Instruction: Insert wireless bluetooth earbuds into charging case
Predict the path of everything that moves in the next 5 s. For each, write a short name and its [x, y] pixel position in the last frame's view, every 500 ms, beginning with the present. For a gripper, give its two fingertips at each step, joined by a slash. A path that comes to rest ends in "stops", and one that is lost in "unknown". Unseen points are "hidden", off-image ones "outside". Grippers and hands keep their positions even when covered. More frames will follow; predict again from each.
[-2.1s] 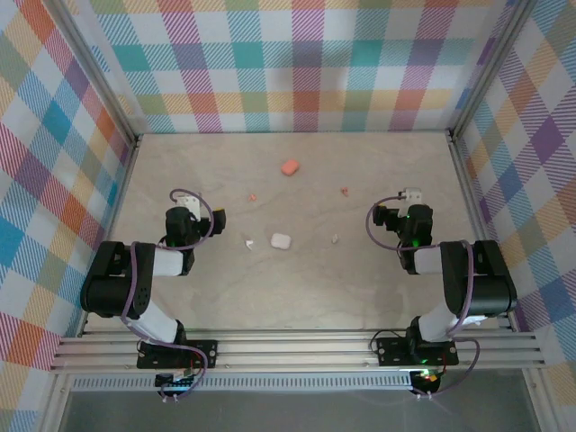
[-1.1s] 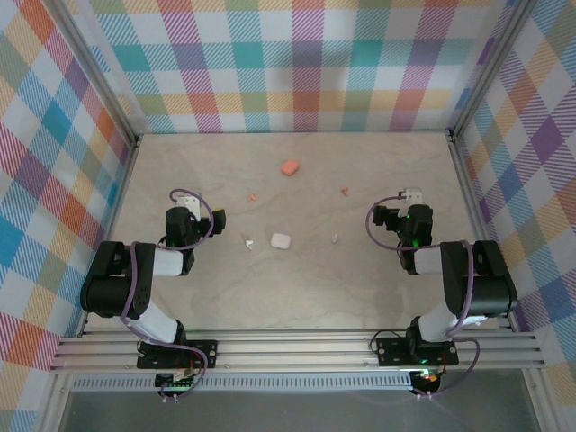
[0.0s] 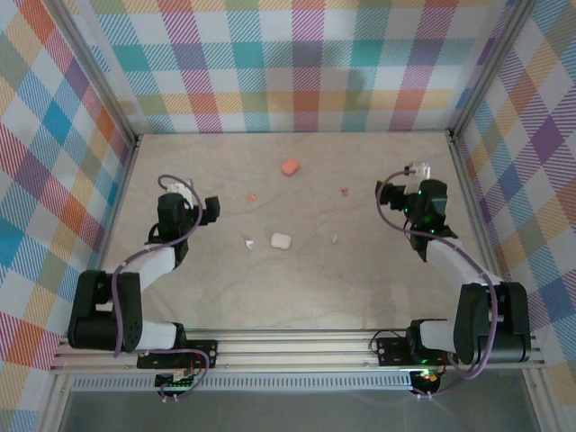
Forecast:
robot's left gripper: [181, 199]/[212, 198] [229, 217]/[254, 215] [247, 246]/[270, 243] [229, 255]/[250, 245] [233, 253]/[252, 241] [234, 251]/[252, 239] [233, 254]/[251, 242] [233, 255]/[251, 243] [232, 255]/[251, 243] [236, 239]/[252, 234] [262, 226]/[270, 226]
robot's right gripper: [384, 181]/[412, 180] [303, 209]/[320, 198] [286, 247]/[301, 228] [283, 252]/[296, 230] [279, 252]/[290, 231] [285, 251]/[291, 238] [284, 253]/[291, 237] [281, 252]/[288, 236] [281, 248]/[286, 237] [282, 239]/[286, 227] [277, 231]/[280, 218]

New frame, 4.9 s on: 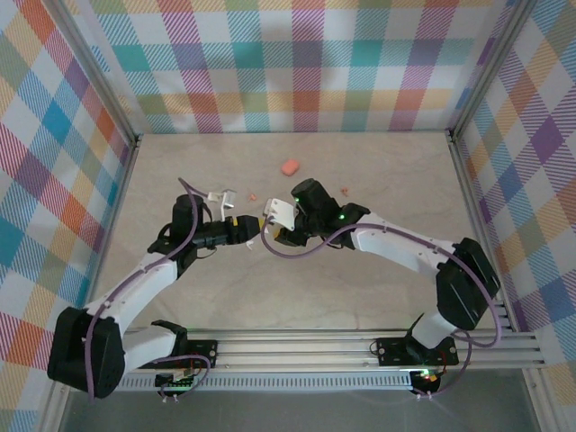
white charging case: hidden hidden hidden [268, 223] [271, 224] [273, 225] [276, 228] [278, 231] [278, 234] [274, 239] [271, 239]
robot's left gripper: [256, 225]/[266, 224] [273, 223]/[278, 224] [274, 224]/[275, 225] [264, 223]/[266, 224] [271, 226]/[273, 229] [274, 225]/[276, 228] [275, 230]/[276, 233] [276, 234]/[277, 237] [276, 237]/[278, 240] [271, 241]/[273, 245] [267, 239]/[269, 242]
robot's right gripper: [277, 232]/[281, 219] [278, 231]/[281, 217] [278, 234]/[284, 214] [287, 217]/[295, 198] [279, 226]/[286, 211] [279, 226]/[287, 210] [287, 208]/[299, 196] [288, 206]/[301, 195] [289, 204]/[304, 194] [291, 202]/[305, 192] [318, 217]/[334, 216]

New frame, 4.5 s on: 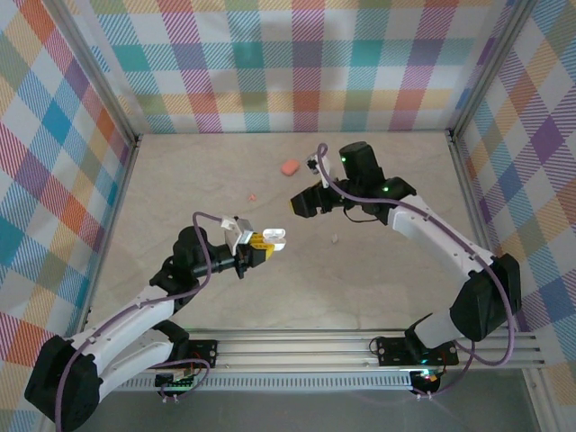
white charging case: [274, 239] [271, 239] [269, 238] [267, 239] [264, 241] [265, 243] stops
robot's left gripper: [272, 241]/[273, 245] [267, 239]/[269, 242] [267, 240]/[269, 243] [265, 241]/[267, 245] [262, 244]/[264, 247] [262, 245]/[264, 248] [264, 245]/[266, 249] [261, 244]/[263, 247] stops
robot's right gripper: [291, 202]/[305, 192] [317, 217]/[334, 216] [334, 240]/[343, 241] [332, 236]/[336, 236] [321, 231]/[325, 231] [328, 222]/[339, 213] [339, 243]/[342, 228] [341, 243]/[342, 228] [339, 243]/[339, 231] [327, 241]/[328, 236] [339, 248]/[340, 236]

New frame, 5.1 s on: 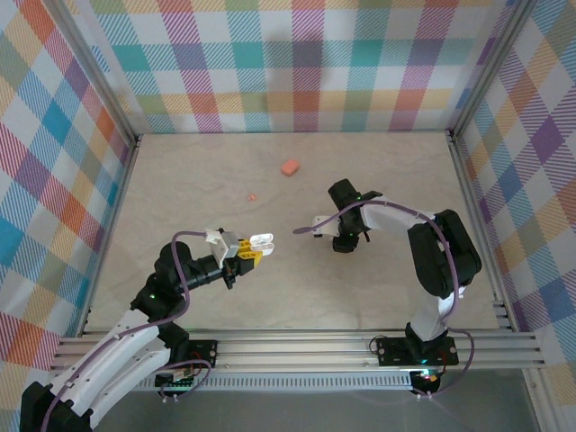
robot's right gripper: [339, 246]/[340, 234] [336, 240]/[336, 231] [316, 215]/[321, 205] [349, 219]/[357, 218] [342, 247]/[346, 247] [328, 242]/[330, 242] [321, 231]/[323, 231] [344, 224]/[347, 224] [336, 232]/[339, 232] [321, 241]/[324, 240] [303, 240]/[306, 239]

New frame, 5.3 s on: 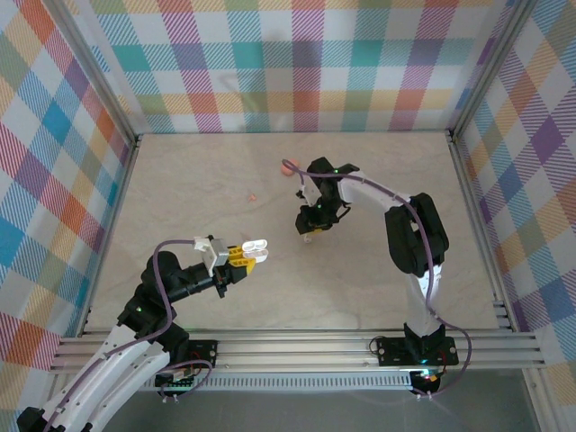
white earbud: [307, 239] [307, 239] [307, 239] [302, 241] [298, 244] [297, 245] hidden hidden hidden hidden [321, 234]
robot's right gripper: [301, 233]/[310, 231] [316, 235]/[319, 234] [312, 238]/[314, 238] [299, 249]/[302, 249] [289, 243]/[292, 243] [295, 238]/[305, 229] [296, 249]/[303, 236] [295, 249]/[301, 237] [298, 243]/[300, 239] [313, 236]/[321, 234] [313, 232]/[328, 232]

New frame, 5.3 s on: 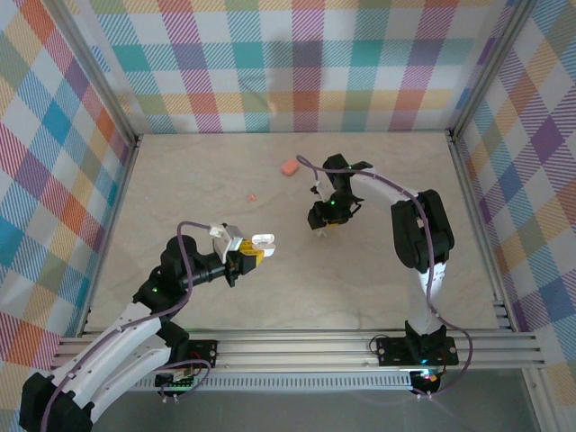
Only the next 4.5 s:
white charging case: [263, 245] [265, 246] [265, 246] [266, 247] [267, 245] [280, 239] [301, 222] [307, 195] [305, 191] [304, 190]
white earbud: [321, 234] [321, 234] hidden hidden [328, 237] hidden [328, 191] [315, 185] [309, 184] [307, 185]
robot's left gripper: [260, 248]/[262, 251] [262, 248]/[264, 251] [263, 249]/[264, 252] [263, 249]/[265, 252] [263, 249]/[265, 252] [276, 247]/[277, 250] [303, 225]/[305, 228] [308, 200]/[311, 203] [306, 195]/[309, 198] [304, 194]/[308, 196]
robot's right gripper: [313, 228]/[325, 225] [311, 233]/[321, 226] [313, 237]/[321, 230] [318, 234]/[322, 231] [334, 227]/[339, 226] [332, 204]/[336, 205] [327, 179]/[330, 180] [315, 174]/[318, 174] stops

